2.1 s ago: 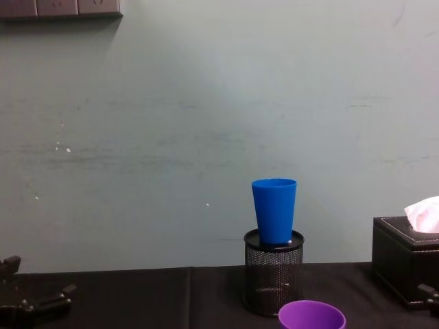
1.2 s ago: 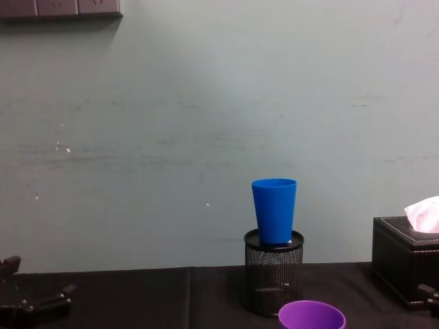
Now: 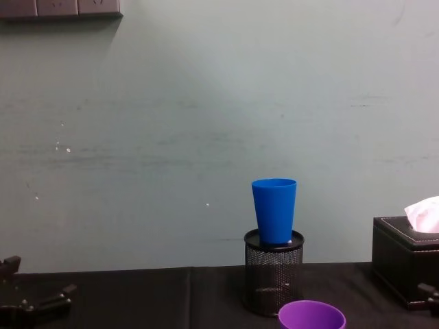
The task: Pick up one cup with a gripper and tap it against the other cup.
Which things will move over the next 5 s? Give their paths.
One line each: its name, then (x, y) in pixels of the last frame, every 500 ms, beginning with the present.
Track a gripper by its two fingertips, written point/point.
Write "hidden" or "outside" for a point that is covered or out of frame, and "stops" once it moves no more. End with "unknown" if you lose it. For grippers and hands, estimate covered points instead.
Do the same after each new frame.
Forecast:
purple plastic cup: (311, 328) (311, 328) (311, 328) (311, 328) (311, 328) (311, 328) (311, 328) (309, 328) (309, 328) (311, 305) (313, 268)
right gripper: (420, 286)/(438, 263) (416, 278)/(438, 255) (421, 295)/(438, 268) (375, 317)/(407, 297) (326, 328)/(353, 324) (302, 328)/(330, 318) (295, 328)/(323, 317) (295, 328)/(321, 319) (296, 328)/(320, 316) (298, 297)/(322, 281) (299, 252)/(322, 236)

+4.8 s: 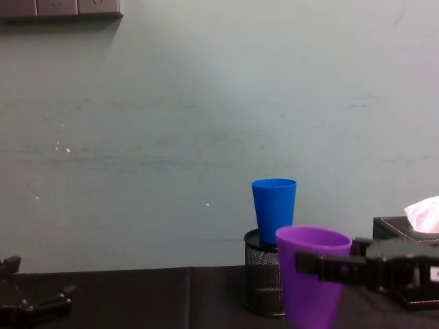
purple plastic cup: (313, 278) (313, 248) (311, 241) stops
right gripper: (299, 262)/(322, 245) (299, 232)/(321, 217) (297, 224)/(320, 209) stops

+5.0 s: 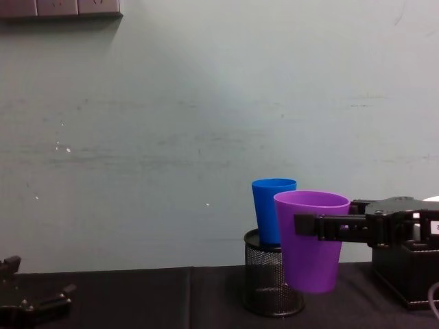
purple plastic cup: (311, 241) (311, 241) (303, 243) (287, 230) (279, 228) (276, 223) (276, 221) (275, 215) (276, 210) stops
right gripper: (297, 224)/(320, 209) (297, 224)/(320, 209) (287, 228)/(308, 213) (271, 217)/(289, 206) (263, 213)/(281, 206) (260, 208)/(278, 202) (259, 205)/(276, 201) (260, 199)/(277, 195) (260, 194)/(278, 191) stops

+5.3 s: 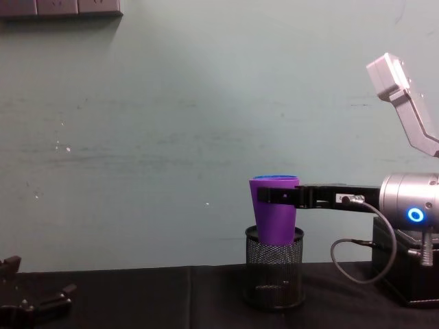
purple plastic cup: (275, 210) (275, 210) (275, 210) (275, 210) (275, 211) (275, 212) (274, 213) (291, 233) (311, 258) (326, 306) (322, 328)
right gripper: (259, 195)/(276, 191) (259, 195)/(276, 191) (259, 195)/(276, 191) (259, 195)/(276, 191) (259, 195)/(276, 191) (259, 196)/(276, 193) (259, 197)/(276, 194) (275, 218)/(295, 209) (296, 244)/(319, 227) (312, 304)/(338, 278) (309, 328)/(335, 306)

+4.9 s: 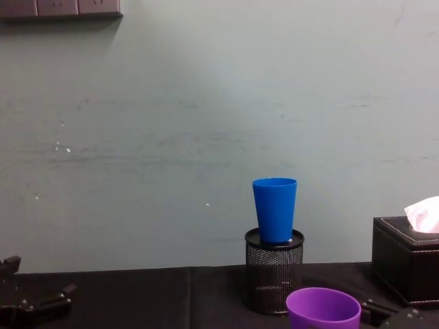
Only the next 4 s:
right gripper: (309, 328)/(335, 305) (308, 328)/(334, 310) (306, 328)/(331, 316) (313, 326)/(339, 313) (351, 309)/(375, 292) (388, 292)/(410, 272) (418, 278)/(438, 255) stops

